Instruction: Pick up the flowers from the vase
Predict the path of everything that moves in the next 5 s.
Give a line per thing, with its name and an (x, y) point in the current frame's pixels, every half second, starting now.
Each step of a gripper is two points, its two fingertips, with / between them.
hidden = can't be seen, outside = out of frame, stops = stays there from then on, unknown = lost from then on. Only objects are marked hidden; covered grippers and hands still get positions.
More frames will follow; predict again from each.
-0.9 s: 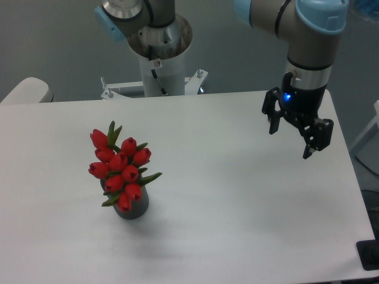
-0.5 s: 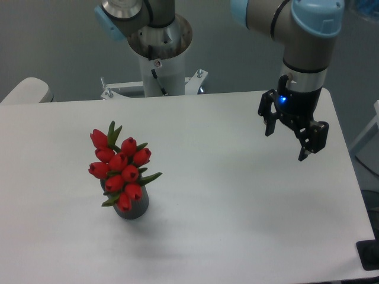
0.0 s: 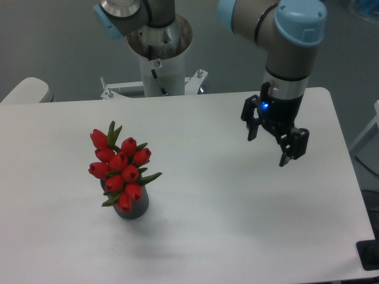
red tulip bouquet: (121, 169) (121, 169) (121, 169) (121, 169) (121, 169) (121, 169) (121, 169) (121, 169) (117, 169) (112, 169) (109, 169)
gripper: (284, 163)/(254, 140) (237, 167)/(210, 143) (188, 164)/(162, 138) (163, 163)/(138, 135) (150, 175)/(126, 146) (137, 178)/(115, 148) (134, 184)/(113, 154) (128, 186)/(108, 156) (124, 184)/(108, 162) (122, 183)/(111, 167) (120, 181)/(112, 170)

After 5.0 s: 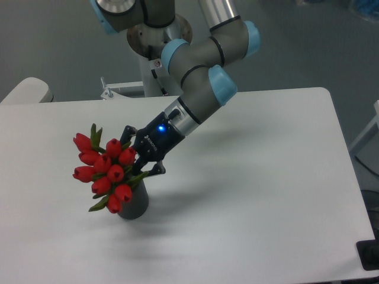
red tulip bouquet: (109, 169) (110, 168) (114, 166) (118, 159) (122, 150) (126, 141) (131, 131) (137, 120) (142, 109) (189, 108) (219, 121)
gripper: (120, 181)/(112, 170) (119, 179)/(114, 171) (122, 177)/(117, 170) (124, 172)/(118, 164) (126, 165)/(119, 157) (127, 158)/(121, 151) (131, 151)/(125, 144) (137, 142)/(131, 136) (138, 134)/(131, 127) (183, 130)/(175, 124) (235, 149)/(227, 144)

